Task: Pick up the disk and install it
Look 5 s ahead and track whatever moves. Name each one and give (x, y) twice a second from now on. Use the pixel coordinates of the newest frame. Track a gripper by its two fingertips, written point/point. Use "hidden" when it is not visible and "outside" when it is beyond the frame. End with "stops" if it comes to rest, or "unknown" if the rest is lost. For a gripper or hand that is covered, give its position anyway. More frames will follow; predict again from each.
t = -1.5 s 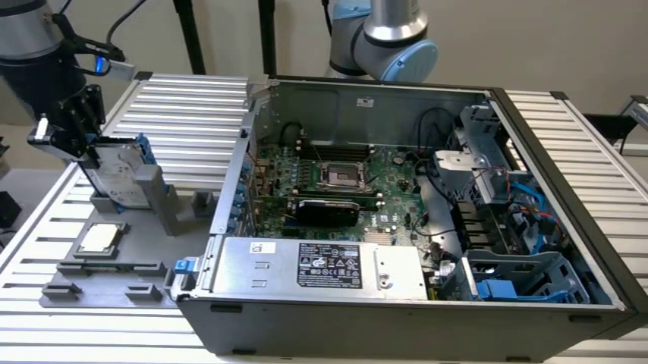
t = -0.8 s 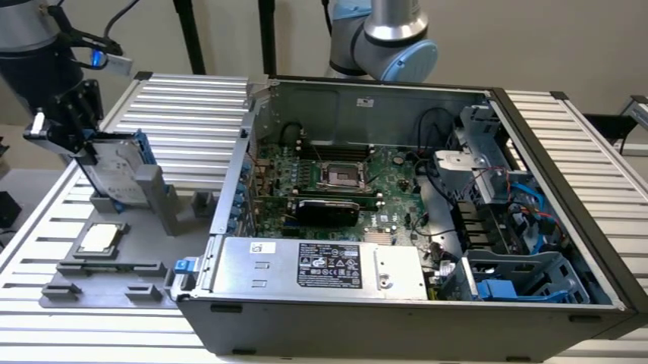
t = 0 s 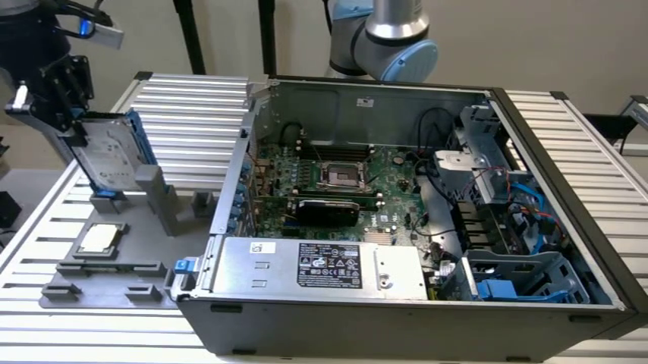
hard disk in blue caddy: (115, 154) (110, 141) (105, 128) (107, 115) (113, 100) (121, 88) (136, 81) (151, 75) (165, 69) (182, 69) (200, 72)
gripper: (87, 135)/(80, 145) (82, 122)/(74, 132) (77, 108)/(69, 119) (76, 94)/(67, 104) (82, 78)/(73, 88) (92, 62)/(84, 71) (103, 45)/(94, 55) (117, 39)/(109, 49) (134, 39)/(127, 49) (152, 39)/(145, 49) (171, 43)/(165, 54)

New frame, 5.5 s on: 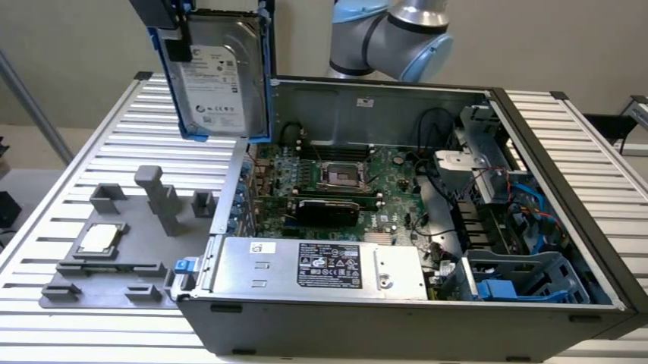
hard disk in blue caddy: (218, 77) (235, 82) (253, 87) (271, 92) (291, 98) (311, 104) (330, 110) (353, 118) (376, 125) (401, 132) (425, 139)
gripper: (189, 48)/(183, 58) (208, 53)/(203, 64) (227, 58)/(223, 69) (246, 63)/(243, 75) (264, 69)/(262, 81) (283, 75)/(282, 87) (300, 81)/(299, 94) (321, 88)/(321, 101) (343, 94)/(344, 109) (366, 101)/(369, 116) (391, 108)/(395, 124)

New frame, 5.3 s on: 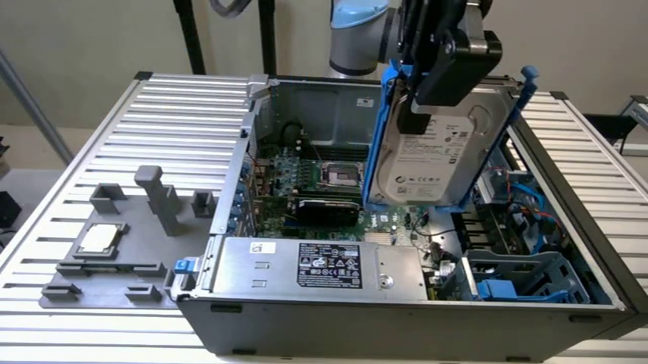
hard disk in blue caddy: (439, 144) (465, 156) (490, 168) (515, 180) (541, 192) (550, 197) (559, 202) (569, 206) (576, 210) stops
gripper: (406, 113)/(411, 129) (432, 121)/(439, 138) (459, 129)/(468, 147) (485, 139)/(495, 158) (518, 158)/(531, 179) (549, 165)/(564, 187) (573, 168)/(589, 190) stops

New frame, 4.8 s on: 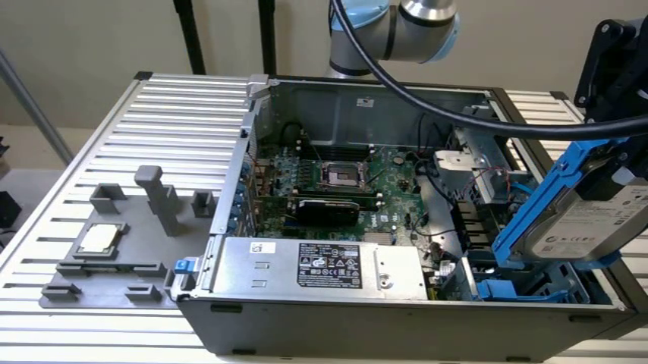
hard disk in blue caddy: (576, 210) (571, 213) (567, 215) (563, 216) (560, 217) (557, 219) (555, 220) (553, 222) (552, 225) (551, 227) (550, 230)
gripper: (574, 170)/(590, 192) (570, 172)/(586, 194) (556, 177)/(571, 198) (551, 179)/(565, 200) (551, 179)/(565, 200) (550, 179)/(563, 200) (547, 182)/(559, 203) (544, 186)/(555, 207) (541, 189)/(553, 209) stops

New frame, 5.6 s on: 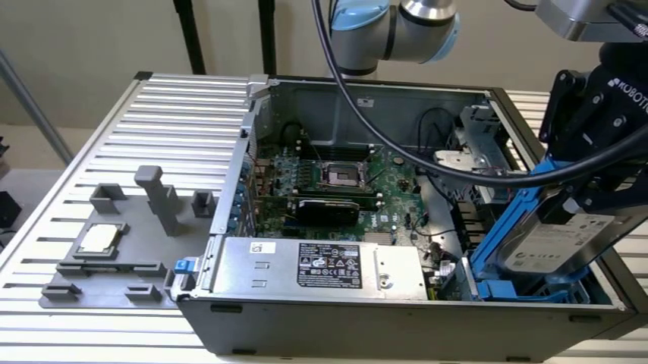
hard disk in blue caddy: (549, 233) (547, 234) (546, 236) (544, 237) (543, 238) (541, 239) (540, 240) (537, 244) (534, 247) (531, 249) (518, 267)
gripper: (539, 196)/(549, 216) (536, 199)/(547, 219) (534, 200)/(545, 221) (532, 201)/(543, 222) (530, 203)/(540, 223) (527, 203)/(537, 223) (524, 205)/(535, 224) (521, 208)/(531, 228) (518, 212)/(528, 231) (516, 214)/(525, 234) (513, 212)/(527, 238)

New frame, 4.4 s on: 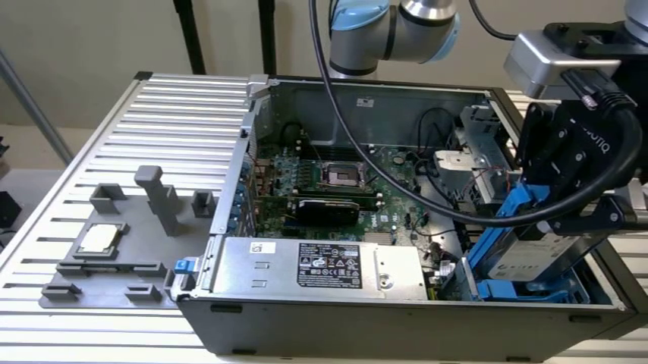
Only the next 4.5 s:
hard disk in blue caddy: (532, 249) (521, 263) (505, 284) stops
gripper: (516, 214)/(526, 234) (513, 213)/(526, 238) (518, 212)/(532, 238) (525, 212)/(539, 238) (525, 212)/(539, 238) (525, 212)/(539, 238) (525, 212)/(539, 238) (534, 212)/(549, 238) (555, 212)/(572, 237) (574, 216)/(583, 230)

